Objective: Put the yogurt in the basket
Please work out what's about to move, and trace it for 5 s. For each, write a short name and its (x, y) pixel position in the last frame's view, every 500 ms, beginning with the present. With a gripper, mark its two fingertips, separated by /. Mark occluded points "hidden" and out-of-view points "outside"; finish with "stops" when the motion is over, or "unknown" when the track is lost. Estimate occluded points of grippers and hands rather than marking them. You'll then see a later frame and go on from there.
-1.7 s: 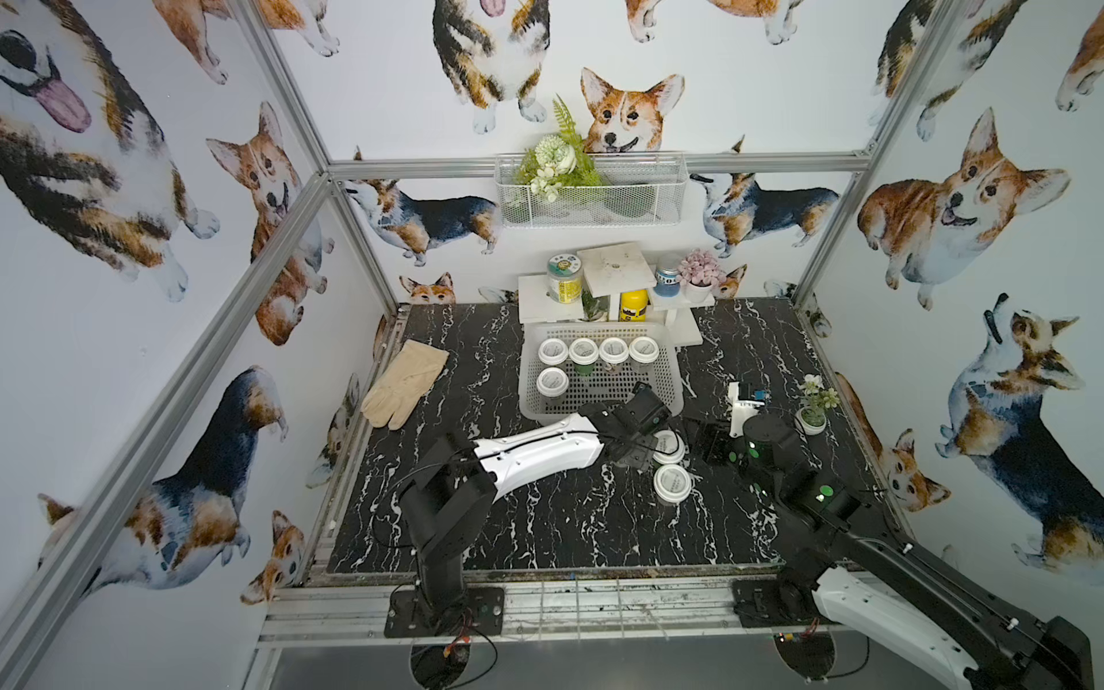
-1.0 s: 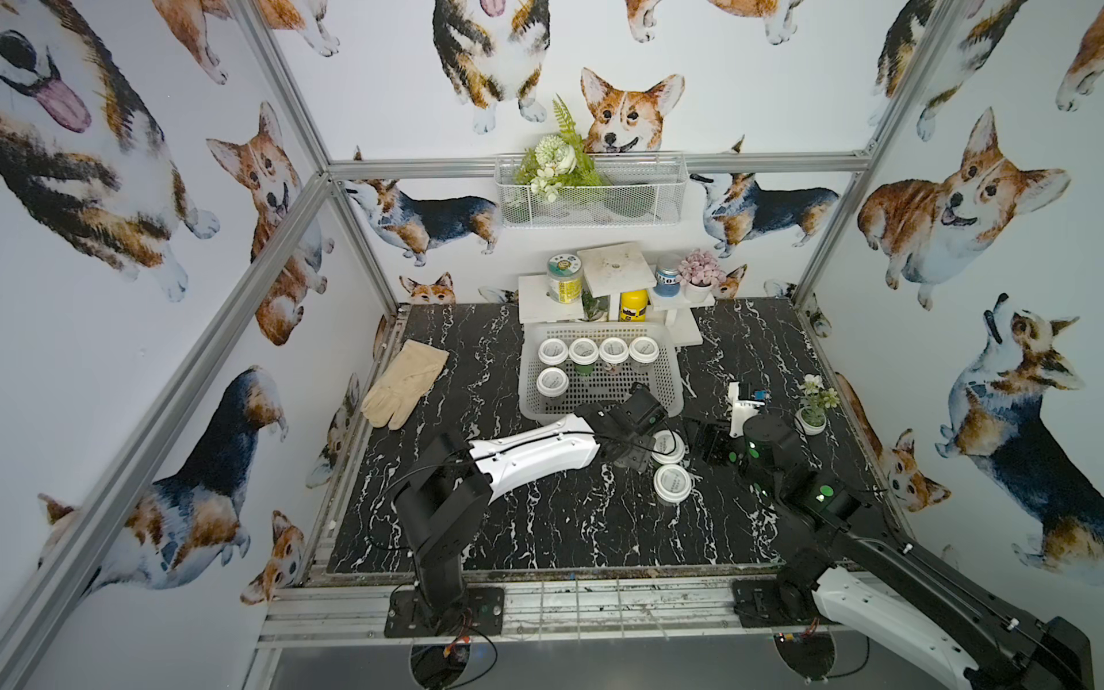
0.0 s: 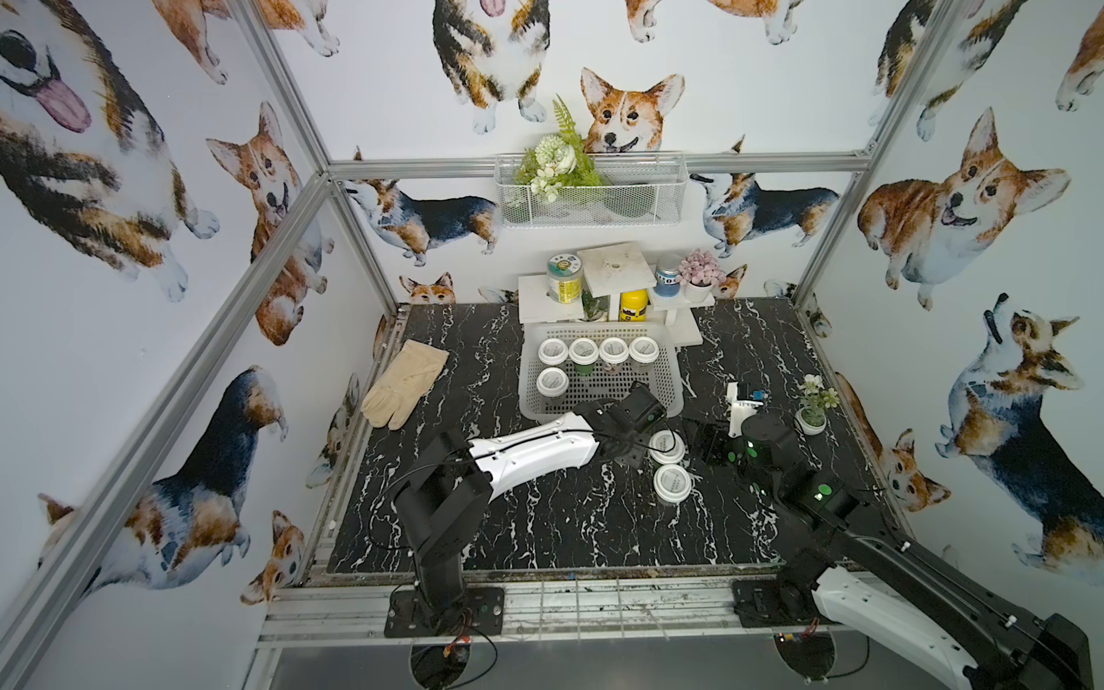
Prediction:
white-lidded yogurt cup: (631, 454) (631, 454) (631, 454) (631, 454) (631, 454) (631, 454) (631, 453) (629, 447) (627, 425) (616, 400) (597, 380)
robot's left gripper: (614, 438)/(637, 448) (608, 436)/(644, 451) (609, 438)/(645, 453) (610, 439)/(642, 453) (611, 439)/(642, 453) (611, 441)/(640, 453) (610, 442)/(638, 455) (609, 435)/(639, 448) (610, 413)/(641, 427) (596, 386)/(627, 399) (574, 367)/(603, 377)

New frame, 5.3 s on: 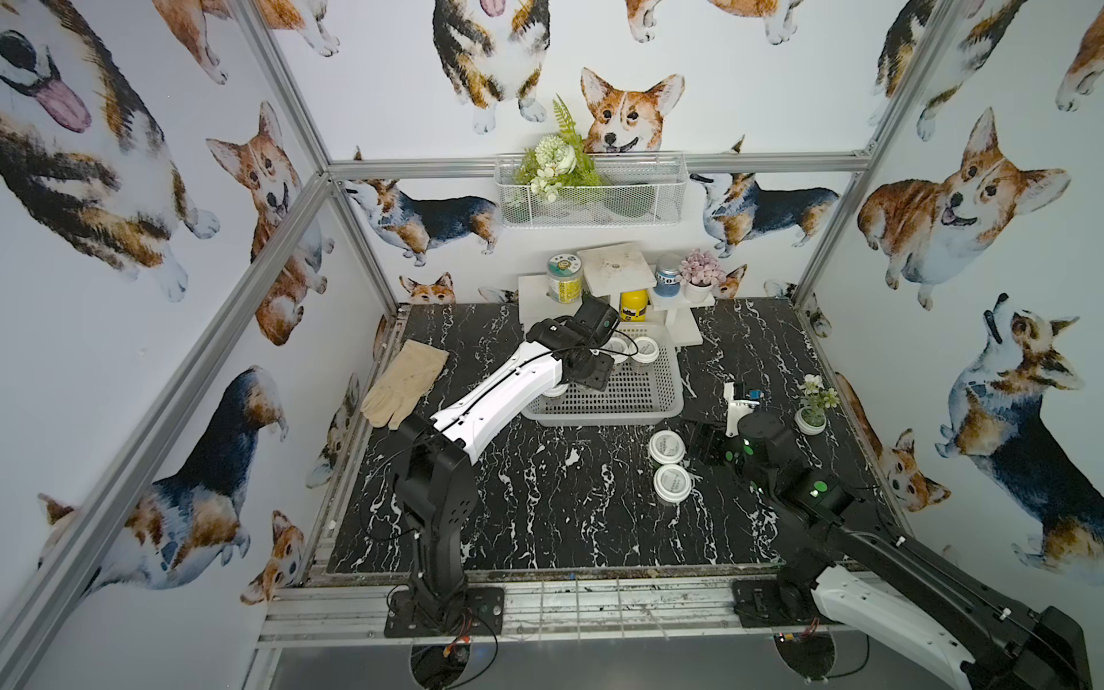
robot's left gripper: (572, 366)/(601, 375) (572, 370)/(599, 378) (571, 373)/(597, 381) (572, 376)/(597, 384) (572, 376)/(597, 384) (572, 370)/(600, 378) (569, 368)/(598, 377) (520, 370)/(552, 371) (490, 391)/(515, 385) stops
robot's right gripper: (681, 420)/(712, 423) (679, 421)/(710, 423) (678, 420)/(709, 423) (678, 420)/(709, 423) (678, 420)/(709, 423) (678, 420)/(709, 423) (678, 421)/(708, 423) (658, 399)/(688, 398) (609, 390)/(639, 384) (581, 381)/(609, 374) (573, 379)/(600, 371)

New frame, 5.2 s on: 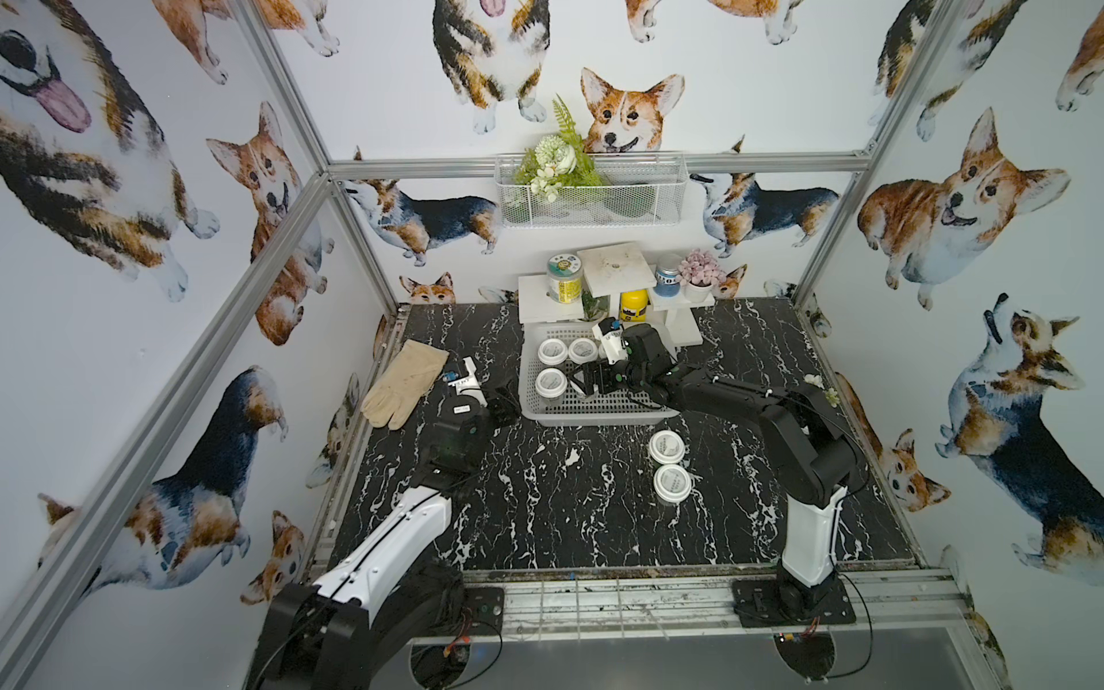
robot's right gripper: (570, 376)/(597, 368) (570, 376)/(597, 368) (570, 377)/(597, 369) (571, 380)/(598, 373) (570, 382)/(596, 375) (591, 386)/(620, 377) (619, 409)/(651, 399) (641, 452)/(674, 444) (654, 483)/(687, 475) (655, 491)/(690, 483) (656, 492)/(688, 485)

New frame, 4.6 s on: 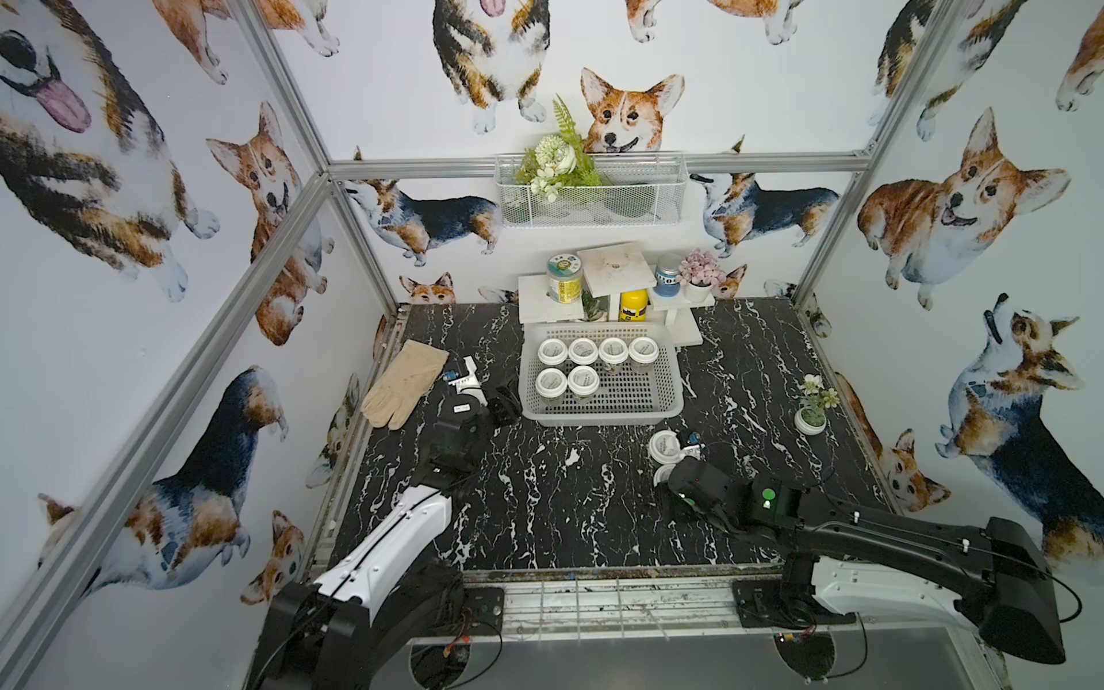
white-lidded yogurt cup: (671, 485) (669, 485) (669, 485) (669, 485) (669, 485) (668, 483) (668, 482) (665, 477) (659, 468) (640, 472) (612, 508)
robot's right gripper: (655, 491)/(690, 484) (656, 492)/(687, 485) (653, 491)/(687, 484) (656, 488)/(692, 480) (655, 488)/(691, 479) (653, 489)/(686, 479) (653, 490)/(683, 480) (654, 484)/(683, 475) (647, 469)/(677, 461) (631, 444)/(663, 434) (619, 469)/(655, 453)

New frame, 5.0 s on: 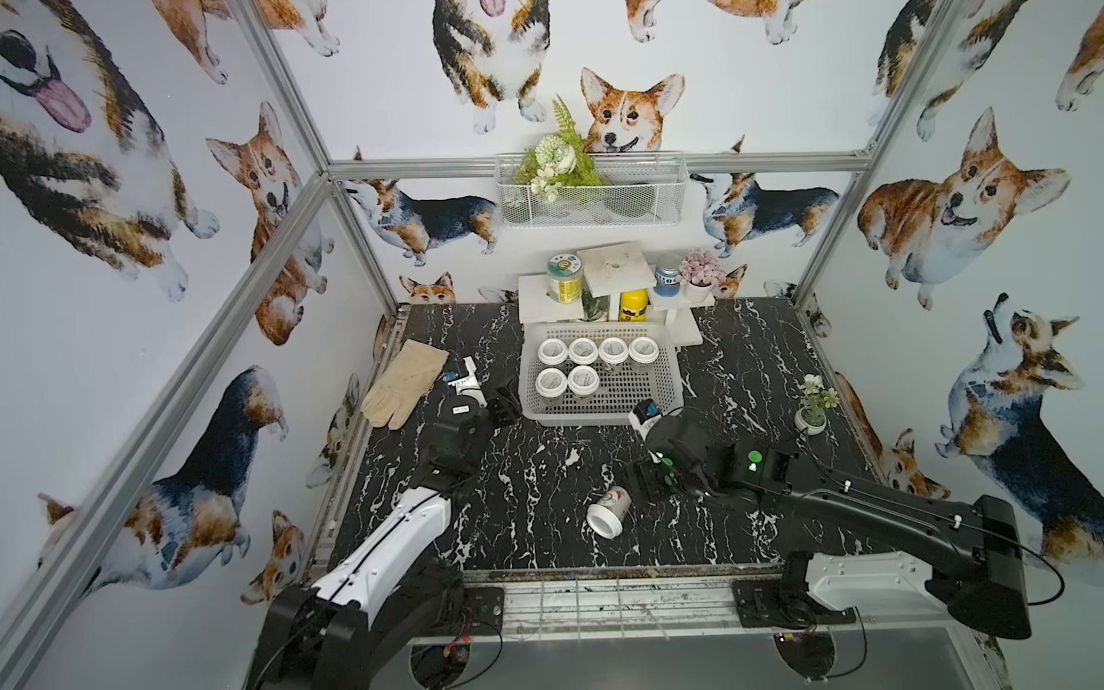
white-lidded yogurt cup: (611, 511) (597, 502) (604, 511) (612, 518) (612, 516) (606, 512) (603, 511) (602, 511) (604, 499) (614, 452) (632, 431)
robot's left gripper: (487, 386)/(514, 378) (487, 385)/(514, 377) (489, 387)/(515, 379) (490, 387)/(516, 380) (490, 387)/(516, 380) (490, 387)/(516, 380) (490, 387)/(516, 380) (491, 387)/(517, 381) (493, 383)/(519, 377) (549, 380)/(579, 392) (591, 413)/(624, 443)
robot's right gripper: (617, 478)/(652, 460) (595, 525)/(631, 496) (595, 506)/(631, 483) (593, 515)/(627, 490) (604, 518)/(637, 491) (602, 526)/(632, 495) (600, 520)/(629, 491) (595, 523)/(621, 494) (599, 504)/(621, 485) (613, 454)/(631, 445) (638, 429)/(650, 428)

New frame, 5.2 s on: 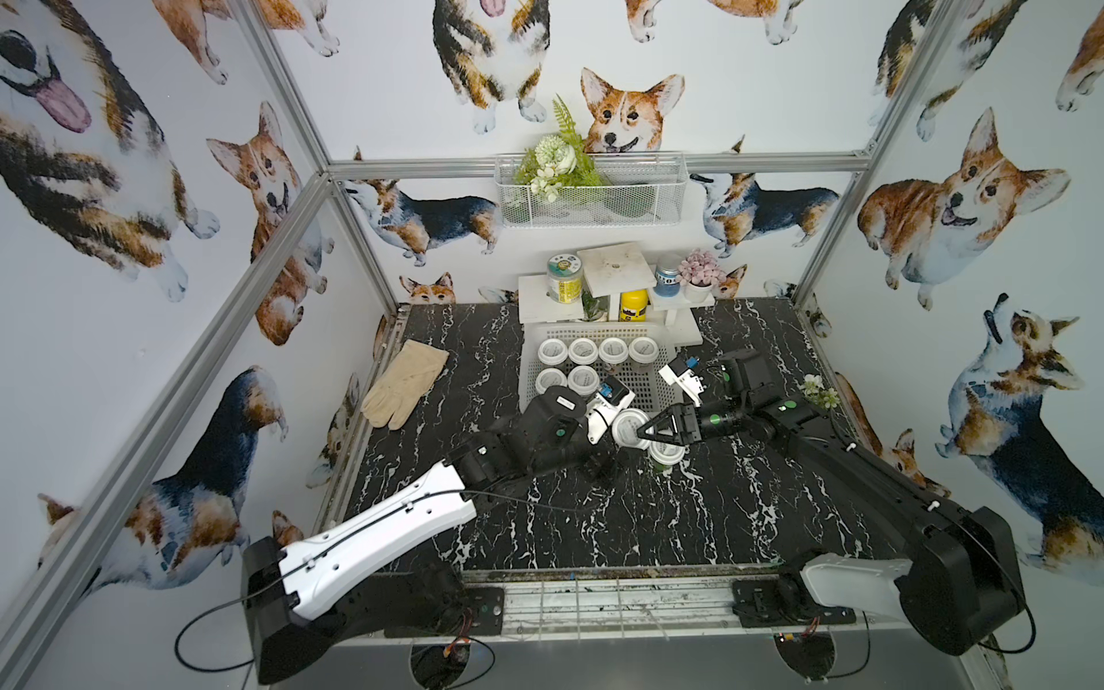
white-lidded yogurt cup: (631, 431) (631, 432) (630, 433) (630, 433) (630, 433) (630, 433) (628, 424) (624, 397) (618, 381) stops
robot's left gripper: (606, 416)/(641, 452) (610, 418)/(642, 454) (612, 418)/(641, 452) (612, 413)/(645, 451) (613, 414)/(645, 450) (619, 417)/(646, 448) (617, 413)/(641, 441) (608, 383)/(633, 407) (609, 365)/(633, 387) (611, 368)/(633, 389) (604, 375)/(626, 394)
robot's right gripper: (640, 432)/(650, 432) (641, 435)/(649, 434) (642, 437)/(648, 437) (641, 436)/(648, 437) (642, 437)/(647, 438) (642, 436)/(647, 437) (641, 433)/(646, 434) (648, 419)/(656, 421) (662, 411)/(672, 414) (664, 422)/(675, 425) (665, 431)/(675, 434)

